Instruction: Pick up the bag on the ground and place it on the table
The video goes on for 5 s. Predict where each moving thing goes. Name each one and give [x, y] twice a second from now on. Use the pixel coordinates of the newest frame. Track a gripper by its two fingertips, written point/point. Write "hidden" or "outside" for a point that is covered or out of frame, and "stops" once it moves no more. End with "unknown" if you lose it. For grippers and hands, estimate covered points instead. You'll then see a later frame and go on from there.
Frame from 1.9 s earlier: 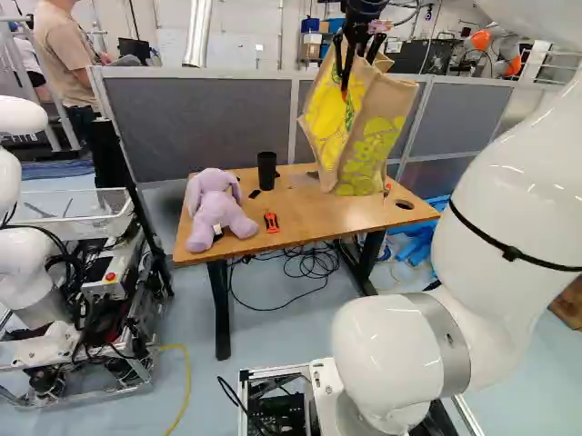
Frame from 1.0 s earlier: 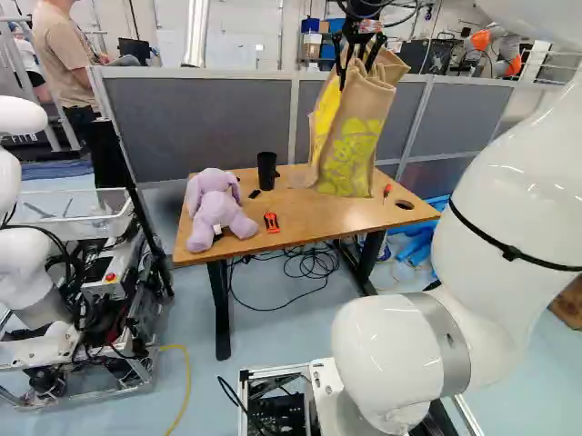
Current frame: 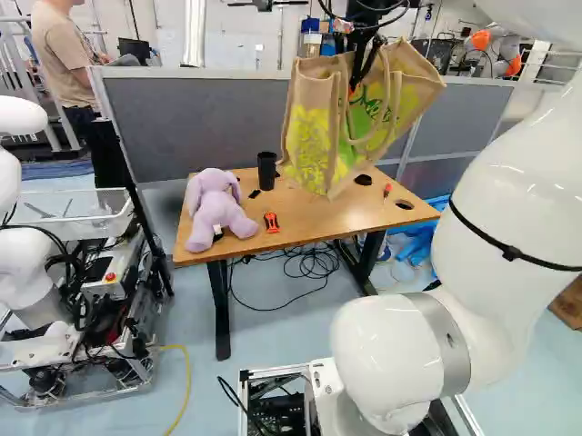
jute tote bag with yellow-green print: [352, 120] [353, 118] [355, 118] [353, 129] [352, 140] [349, 151] [347, 161] [345, 169] [343, 175] [341, 181] [340, 181]
robot's right gripper: [345, 101]/[349, 103] [345, 101]/[349, 103] [345, 102]/[348, 104] [343, 114]/[347, 115] [344, 125]/[347, 126] [342, 135]/[345, 136] [340, 145]/[343, 146] [338, 156]/[341, 157] [337, 163]/[340, 164] [333, 161]/[344, 165] [325, 153]/[355, 162]

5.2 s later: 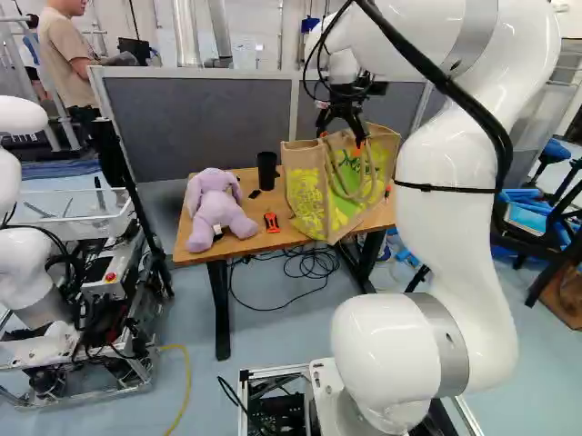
jute tote bag with yellow-green print: [339, 182] [339, 182] [339, 182] [339, 182] [339, 182] [339, 181] [336, 176] [331, 168] [326, 162] [324, 157] [322, 154]
robot's right gripper: [325, 150]/[355, 159] [327, 139]/[358, 149] [328, 128]/[360, 139] [330, 116]/[362, 128] [331, 109]/[363, 123] stops

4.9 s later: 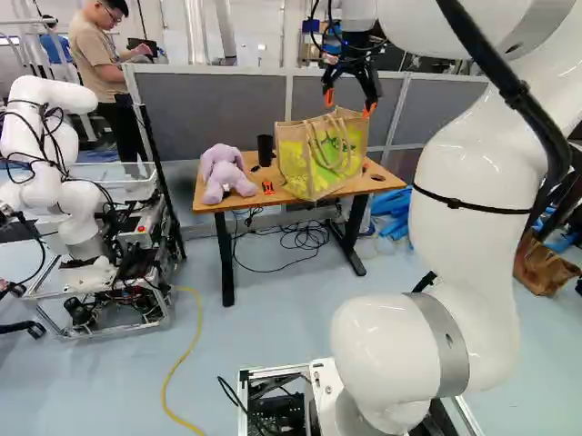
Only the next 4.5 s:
robot's right gripper: [331, 109]/[363, 123] [329, 112]/[362, 126] [325, 116]/[358, 132] [319, 124]/[352, 140] [312, 134]/[345, 150] [306, 147]/[339, 162] [301, 161]/[336, 172] [300, 174]/[336, 181] [300, 184]/[337, 188] [301, 192]/[339, 193]

